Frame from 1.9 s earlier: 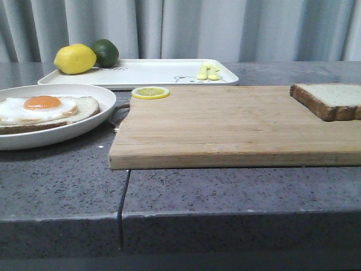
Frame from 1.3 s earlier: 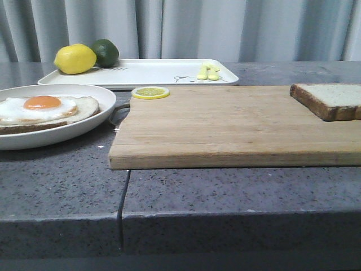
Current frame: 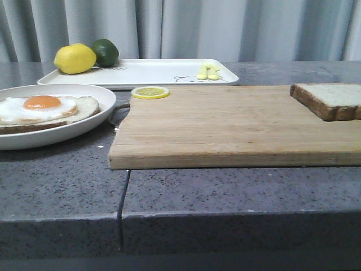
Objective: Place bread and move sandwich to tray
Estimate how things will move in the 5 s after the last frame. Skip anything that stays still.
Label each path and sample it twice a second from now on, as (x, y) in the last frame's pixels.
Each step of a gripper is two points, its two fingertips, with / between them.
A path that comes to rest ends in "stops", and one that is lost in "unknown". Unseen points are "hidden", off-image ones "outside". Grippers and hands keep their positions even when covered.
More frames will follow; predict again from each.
plain bread slice: (336, 101) (335, 101) (334, 100) (331, 99) (329, 98) (324, 25) hidden (116, 3) (74, 20) (62, 52) (50, 85)

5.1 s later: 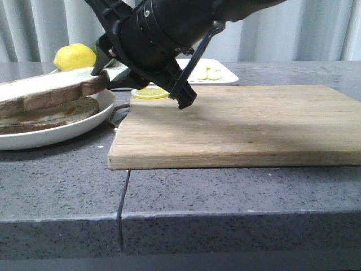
right gripper: (92, 75)/(105, 88) (87, 69)/(112, 94) outside outside outside outside outside outside outside outside outside

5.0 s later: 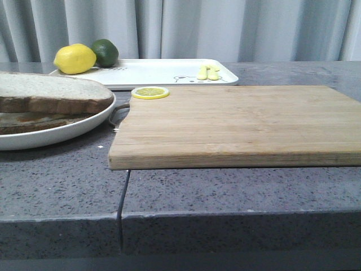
plain bread slice: (50, 94) (50, 94) (50, 94) (50, 94) (50, 94) (49, 94) (37, 89) (45, 2) hidden (124, 5) (148, 20)
round white plate: (44, 117) (44, 117) (44, 117) (44, 117) (44, 117) (42, 118) (29, 113) (37, 16) (67, 6) (114, 14) (140, 35)
bread slice with fried egg: (43, 114) (43, 114) (43, 114) (43, 114) (43, 114) (42, 115) (30, 111) (38, 10) hidden (116, 12) (142, 32)
left gripper: outside outside outside outside outside outside outside outside outside (72, 15)/(67, 24) (101, 36)/(97, 43)

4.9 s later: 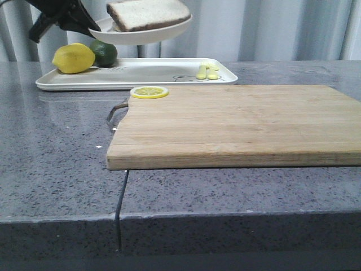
plain bread slice: (148, 15) (147, 42) (149, 51) (152, 54) (152, 55) (155, 58) stops
round white plate: (140, 29) (139, 57) (141, 65) (144, 68) stops
bread slice with fried egg: (142, 27) (141, 54) (143, 63) (146, 66) stops
left gripper: (101, 30)/(96, 38) (101, 56)/(97, 63) (104, 66)/(100, 73) (107, 69)/(103, 77) (108, 69)/(104, 77) (112, 67)/(103, 76) (111, 54)/(100, 64) (109, 30)/(96, 40) outside outside outside

